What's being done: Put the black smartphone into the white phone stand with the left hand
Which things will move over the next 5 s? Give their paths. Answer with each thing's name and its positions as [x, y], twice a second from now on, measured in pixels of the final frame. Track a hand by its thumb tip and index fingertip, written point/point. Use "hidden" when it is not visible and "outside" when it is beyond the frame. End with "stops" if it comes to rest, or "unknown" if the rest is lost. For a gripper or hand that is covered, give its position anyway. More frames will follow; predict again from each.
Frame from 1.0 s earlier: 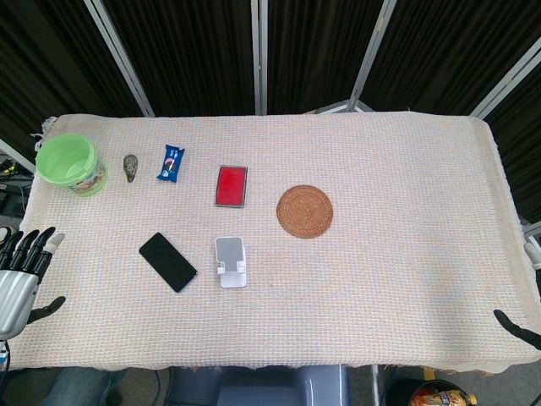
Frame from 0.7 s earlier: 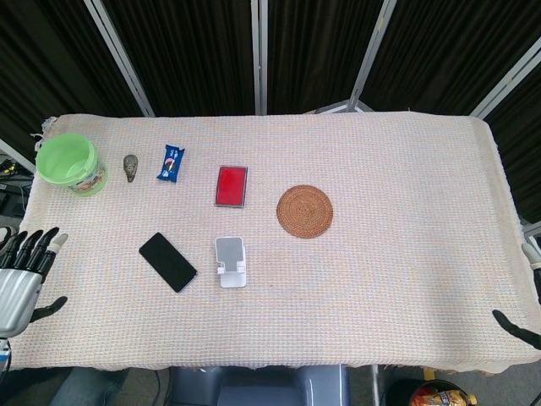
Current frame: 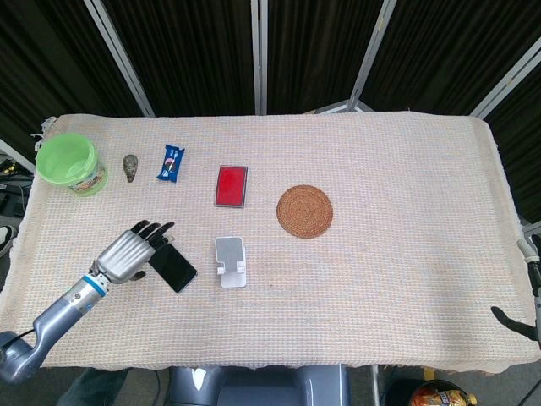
black smartphone: [168, 262] [168, 262] [168, 262] [164, 247] [174, 229] [205, 226] [227, 236] [231, 240] stops
left robot hand: [145, 273]/[172, 239] [156, 278]/[183, 250] [161, 280]/[190, 253] [157, 267]/[185, 241] [166, 248]/[198, 234] [193, 240]/[230, 243] [210, 245]/[251, 257] [213, 248]/[254, 262] [212, 249]/[257, 264] [204, 242]/[255, 250] [178, 228]/[211, 190]
right robot hand: [492, 308]/[519, 241] [495, 306]/[521, 240] [497, 306]/[526, 239] [498, 307]/[528, 239] [501, 308]/[531, 239] [507, 310]/[536, 241] [513, 311]/[539, 244] stops

